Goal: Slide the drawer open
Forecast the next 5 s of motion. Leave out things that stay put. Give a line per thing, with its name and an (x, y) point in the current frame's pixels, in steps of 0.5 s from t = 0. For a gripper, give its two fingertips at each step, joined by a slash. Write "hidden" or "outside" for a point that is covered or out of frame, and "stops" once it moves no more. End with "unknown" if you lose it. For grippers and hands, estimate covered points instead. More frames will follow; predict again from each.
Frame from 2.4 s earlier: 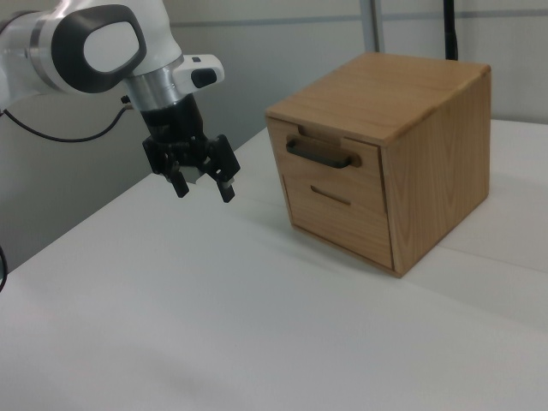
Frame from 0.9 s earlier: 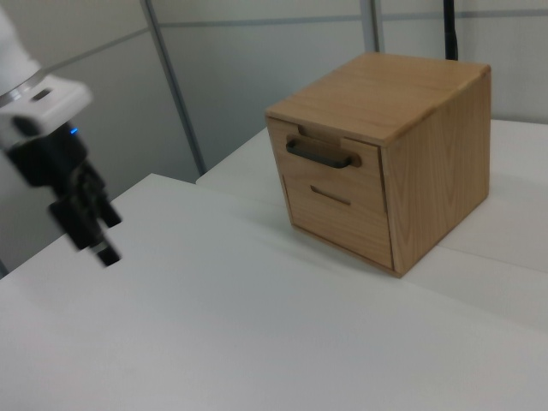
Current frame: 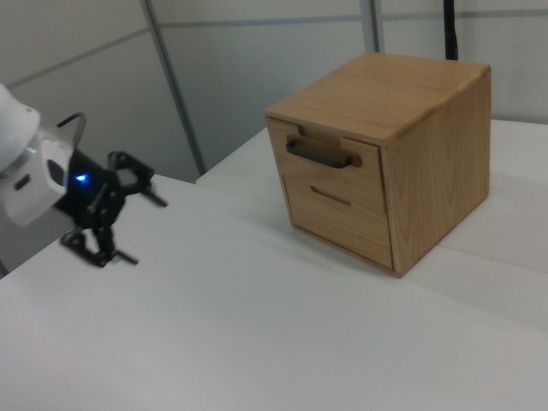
wooden drawer with black handle: (356, 146) (356, 146) (356, 146) (356, 146) (356, 146) (356, 146) (356, 146) (355, 147) (351, 150) (348, 153) (332, 166)
gripper: (140, 261)/(167, 207) (219, 209)/(238, 160) (279, 181)/(291, 137) (309, 179)/(316, 138) (318, 171)/(320, 154) (319, 169)/(320, 154) (322, 181)/(324, 147) (326, 172)/(326, 155) (326, 167)/(326, 157) (317, 174)/(317, 163) (296, 190)/(298, 180)

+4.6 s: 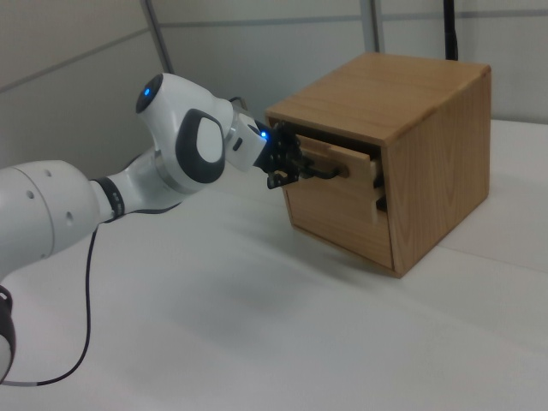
wooden drawer with black handle: (347, 154) (328, 169) (314, 180) (300, 191) (293, 197) stops
gripper: (314, 176)/(314, 166) (292, 193)/(294, 184) (271, 209)/(274, 200) (252, 227)/(256, 218) (244, 239)/(248, 231) (239, 231)/(245, 220) (230, 197)/(246, 163) (229, 170)/(237, 131) (220, 190)/(203, 165) (210, 217)/(172, 208) (251, 229)/(212, 217)

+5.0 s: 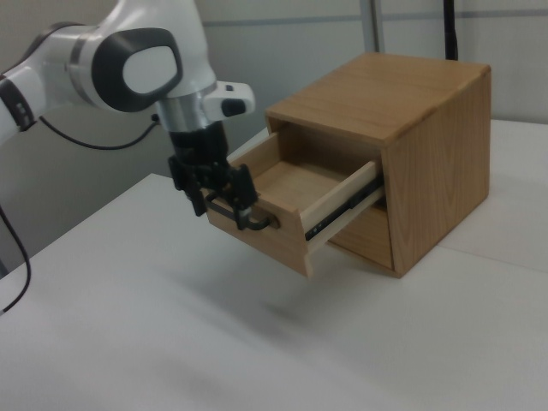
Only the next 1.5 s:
gripper: (248, 228)/(209, 216) (260, 232)/(221, 218) (259, 229)/(220, 216) (261, 228)/(222, 215)

